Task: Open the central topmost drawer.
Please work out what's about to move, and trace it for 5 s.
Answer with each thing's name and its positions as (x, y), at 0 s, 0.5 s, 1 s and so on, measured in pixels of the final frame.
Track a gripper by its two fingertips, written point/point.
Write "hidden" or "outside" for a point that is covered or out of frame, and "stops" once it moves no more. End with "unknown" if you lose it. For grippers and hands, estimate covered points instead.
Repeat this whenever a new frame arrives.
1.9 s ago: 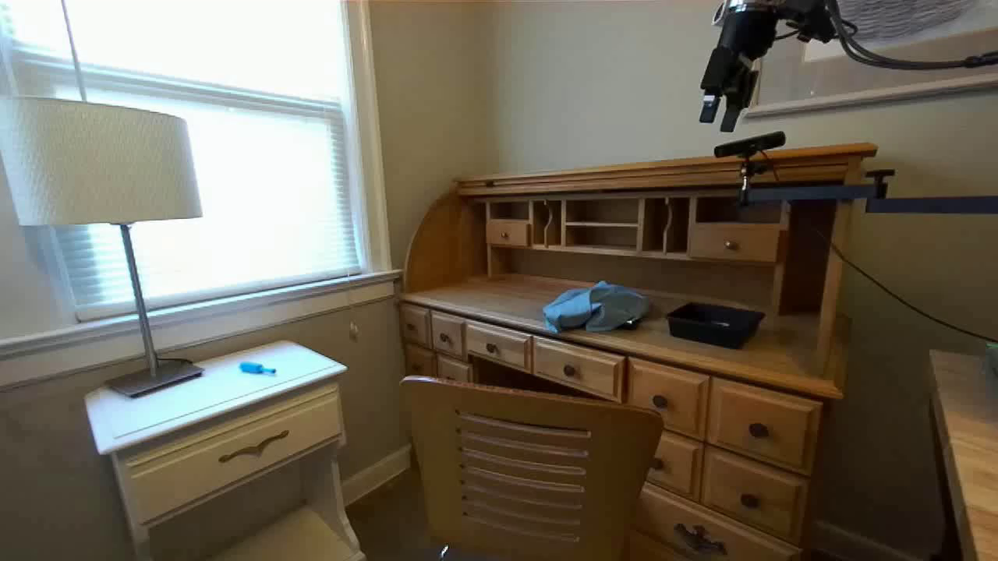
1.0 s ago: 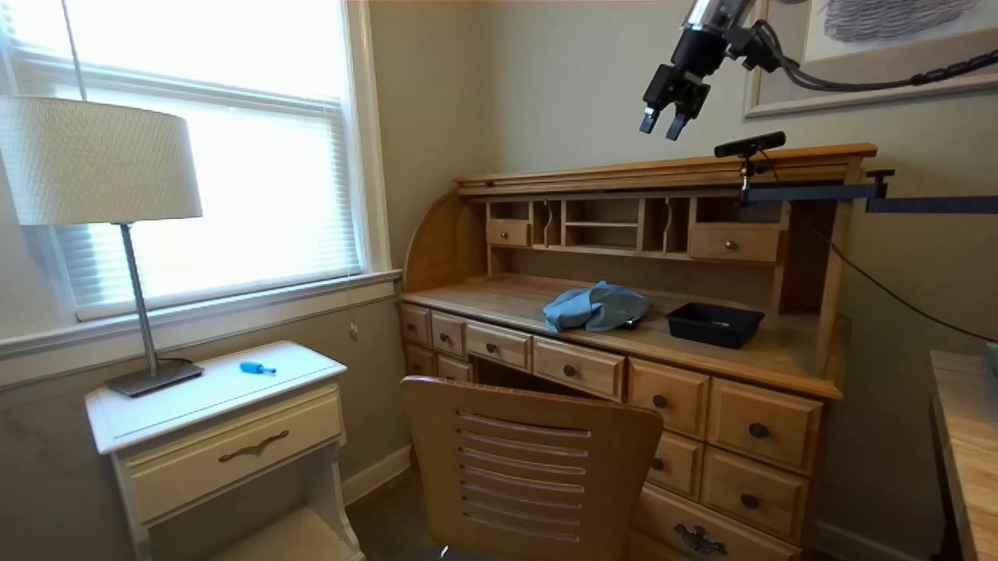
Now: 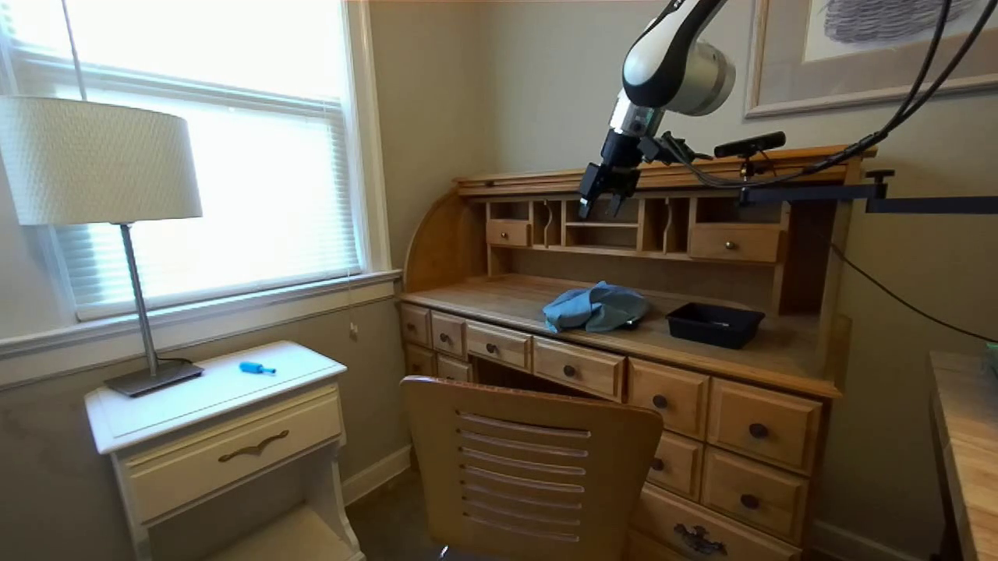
gripper: (610, 216)/(584, 218) (603, 223)/(577, 225) (570, 277)/(545, 281) (555, 306)/(529, 315) (551, 317)/(526, 327) (563, 338)/(539, 351) (569, 344)/(546, 362) (571, 354)/(549, 374) (571, 360)/(551, 381) (567, 359)/(547, 381) (573, 363)/(554, 386)

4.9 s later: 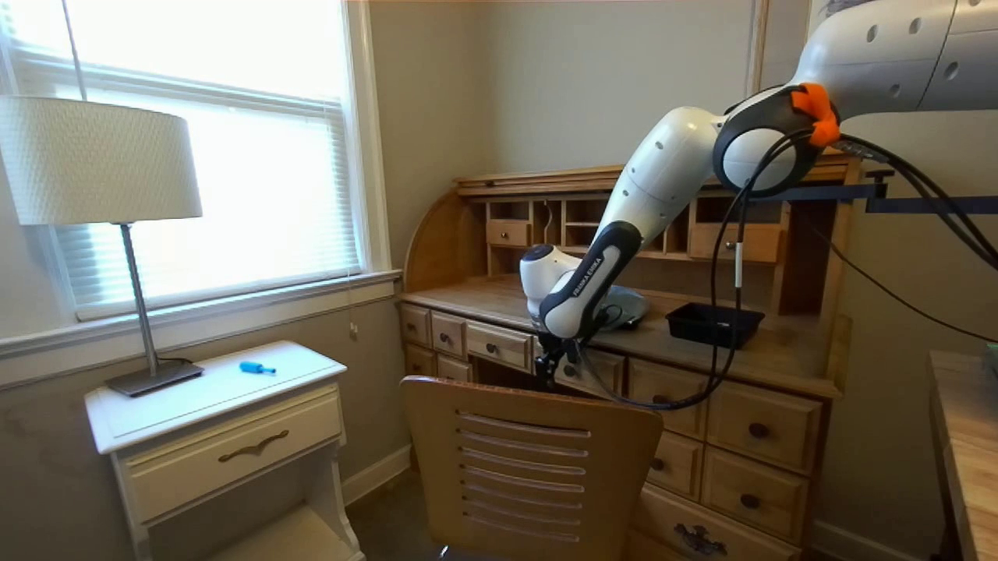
gripper: (572, 362)/(553, 385) (572, 367)/(559, 384) (569, 366)/(565, 371) (520, 383)/(520, 383) (480, 395)/(474, 402) (509, 368)/(494, 386) (543, 357)/(523, 378) (564, 362)/(541, 383) (571, 360)/(549, 383) stops

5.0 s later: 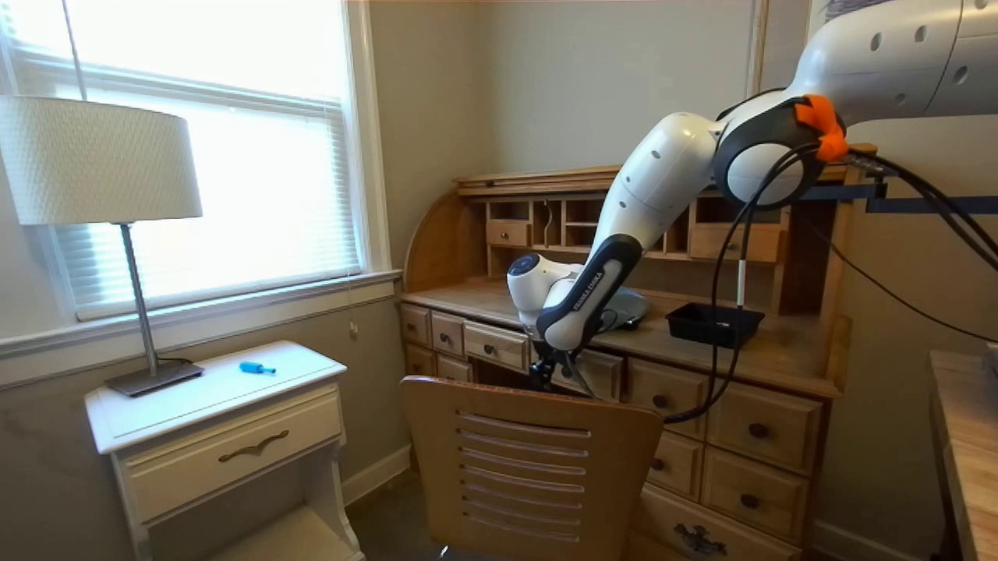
gripper: (571, 363)/(551, 388) (570, 362)/(550, 386) (571, 362)/(550, 386) (570, 365)/(550, 389) (570, 364)/(554, 386) (563, 366)/(556, 375) (549, 377)/(548, 377) (560, 352)/(552, 362) (577, 332)/(558, 357) (588, 335)/(570, 364) (581, 334)/(567, 362)

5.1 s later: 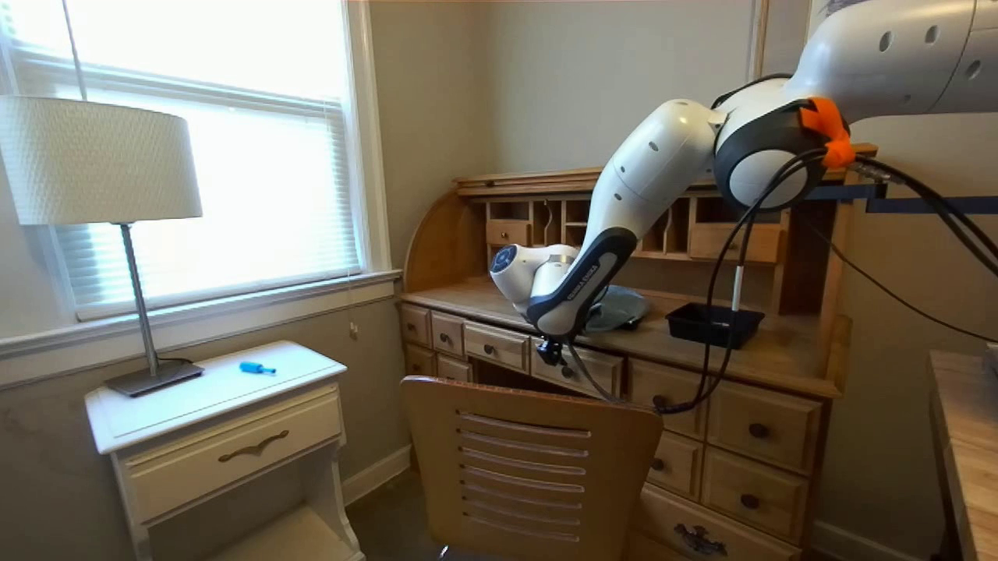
wide wooden drawer with two knobs: (543, 357) (543, 357) (543, 357) (543, 357) (541, 358) (540, 358) (538, 360) (528, 364) stops
gripper: (578, 333)/(564, 362) (578, 338)/(564, 368) (583, 343)/(569, 373) (589, 351)/(574, 379) (588, 351)/(577, 367) (588, 351)/(580, 361) (585, 352)/(578, 362) (559, 359)/(552, 369) (542, 362)/(535, 371) stops

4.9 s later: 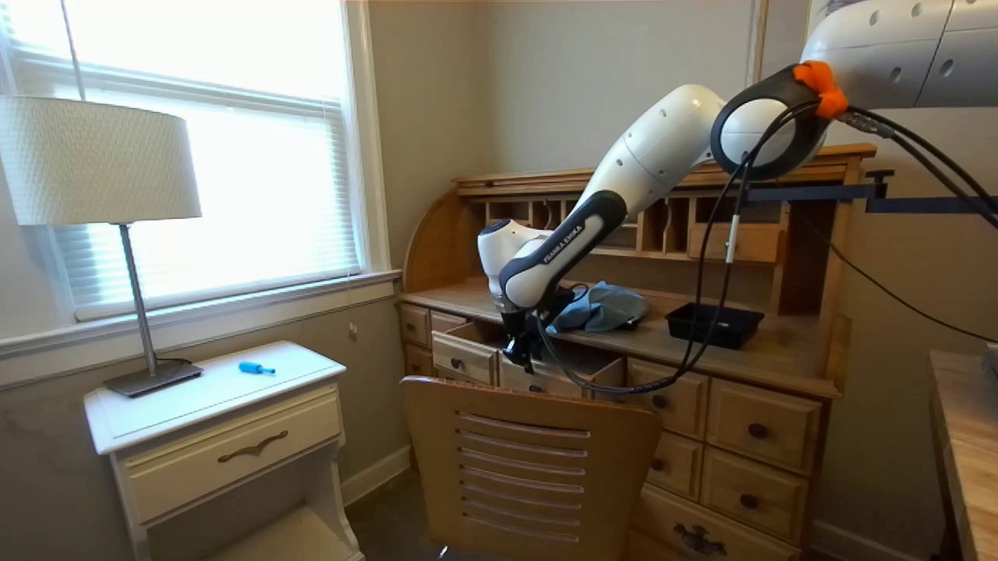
gripper: (539, 362)/(531, 371) (539, 363)/(530, 371) (542, 360)/(528, 371) (550, 353)/(528, 371) (549, 363)/(533, 375) (538, 372)/(532, 376) (534, 374)/(528, 379) (527, 378)/(521, 383) (518, 384)/(511, 388) (518, 384)/(512, 388) (510, 365)/(498, 381)

